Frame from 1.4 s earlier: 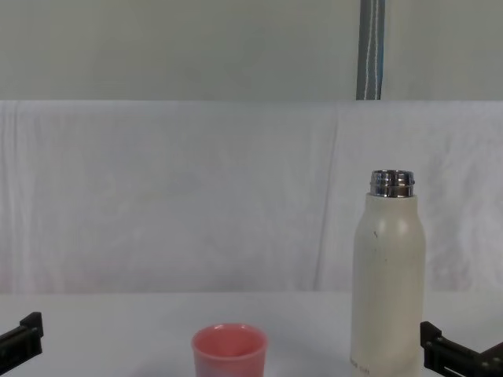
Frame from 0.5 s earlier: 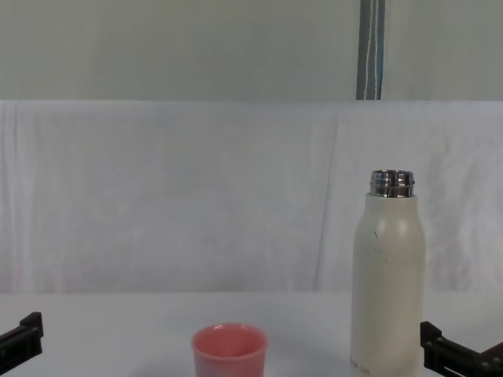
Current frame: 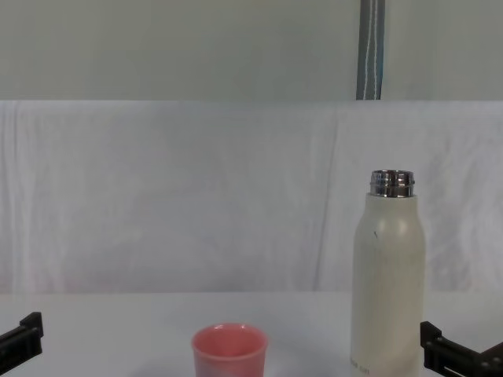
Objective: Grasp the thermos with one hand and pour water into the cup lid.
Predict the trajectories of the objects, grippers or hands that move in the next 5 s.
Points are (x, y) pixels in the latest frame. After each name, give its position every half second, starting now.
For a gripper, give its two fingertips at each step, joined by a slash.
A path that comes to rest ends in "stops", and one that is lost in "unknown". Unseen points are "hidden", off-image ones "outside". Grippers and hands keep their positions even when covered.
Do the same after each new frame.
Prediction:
robot's right gripper: (422, 322)/outside (422, 322)/outside (430, 314)/outside (413, 285)/(484, 272) (398, 258)/(464, 252) (380, 266)/(443, 261) (376, 285)/(438, 276) (368, 278)/(429, 270) (361, 279)/(420, 271) (349, 284)/(407, 276) (346, 292)/(404, 284)

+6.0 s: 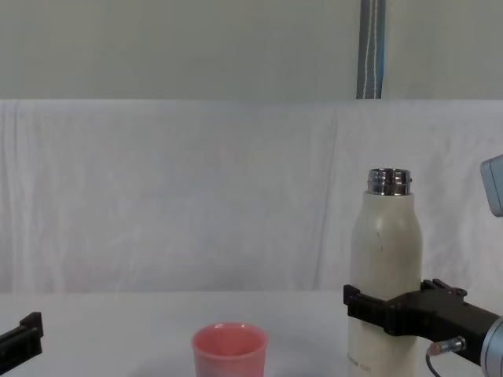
cream thermos bottle: (386, 284) (386, 284) (386, 284) (383, 270) (383, 258) (384, 249) (374, 254) (365, 259) (354, 273) (347, 279) (342, 279)
robot's right gripper: (344, 286)/(400, 278) (346, 286)/(399, 279) (346, 286)/(399, 279) (345, 277)/(398, 265) (339, 263)/(389, 235) (351, 269)/(394, 223) (352, 281)/(385, 222) (344, 290)/(371, 226) (335, 306)/(356, 241) (330, 310)/(347, 245) (327, 310)/(342, 245)

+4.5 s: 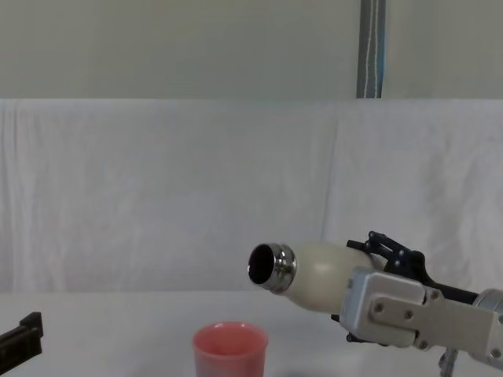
cream thermos bottle: (347, 280) (342, 279) (339, 278) (335, 276) (336, 275) (336, 270) (335, 268) (334, 266) (335, 265) stops
robot's right gripper: (330, 310)/(347, 245) (327, 310)/(342, 245) (326, 306)/(338, 241) (322, 302)/(333, 237) (324, 302)/(333, 237) (327, 296)/(335, 231) (326, 293)/(333, 228) (325, 290)/(331, 226) (328, 289)/(332, 225) (330, 288)/(334, 224) (332, 288)/(336, 224)

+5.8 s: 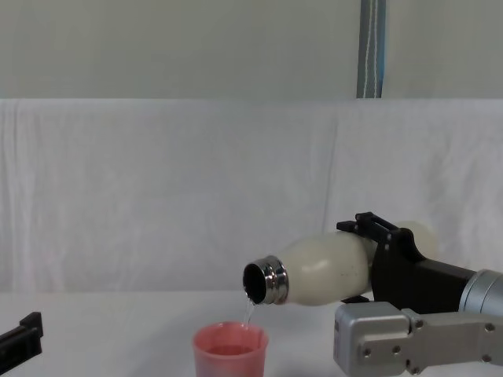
cream thermos bottle: (341, 265) (340, 264) (340, 263) (340, 260) (339, 259) (336, 258) (338, 251) (368, 224) (417, 229) (473, 250) (465, 260)
robot's right gripper: (333, 290)/(338, 226) (332, 289)/(336, 225) (332, 288)/(336, 224) (332, 285)/(336, 221) (331, 284)/(335, 220) (326, 288)/(332, 223) (317, 284)/(337, 219) (332, 248)/(374, 200) (377, 242)/(429, 214) (431, 250)/(489, 239) (424, 255)/(483, 254)

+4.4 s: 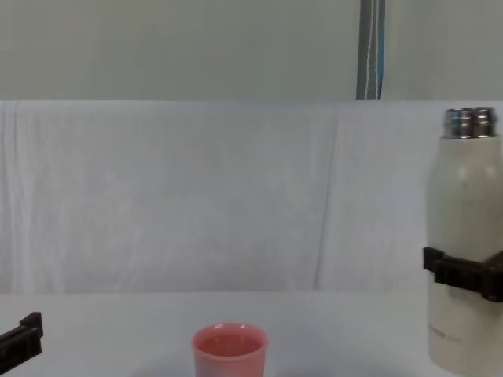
cream thermos bottle: (467, 247) (469, 258) (442, 267) (409, 277) (400, 283) (400, 288) (400, 291) stops
robot's right gripper: (424, 249)/(482, 236) (429, 255)/(487, 253) (395, 268)/(451, 264) (364, 279)/(417, 270) (357, 288)/(408, 276) (357, 292)/(409, 279) (357, 294)/(409, 282) (356, 300)/(407, 286) stops

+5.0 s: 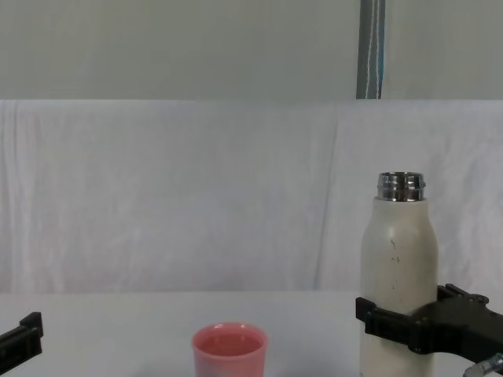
robot's right gripper: (355, 299)/(409, 285) (355, 299)/(409, 285) (356, 301)/(410, 287) (365, 306)/(419, 293) (374, 315)/(428, 300) (394, 334)/(448, 318) (429, 348)/(485, 332) (473, 349)/outside (481, 334)/outside (461, 337)/outside (434, 335)/(501, 314)

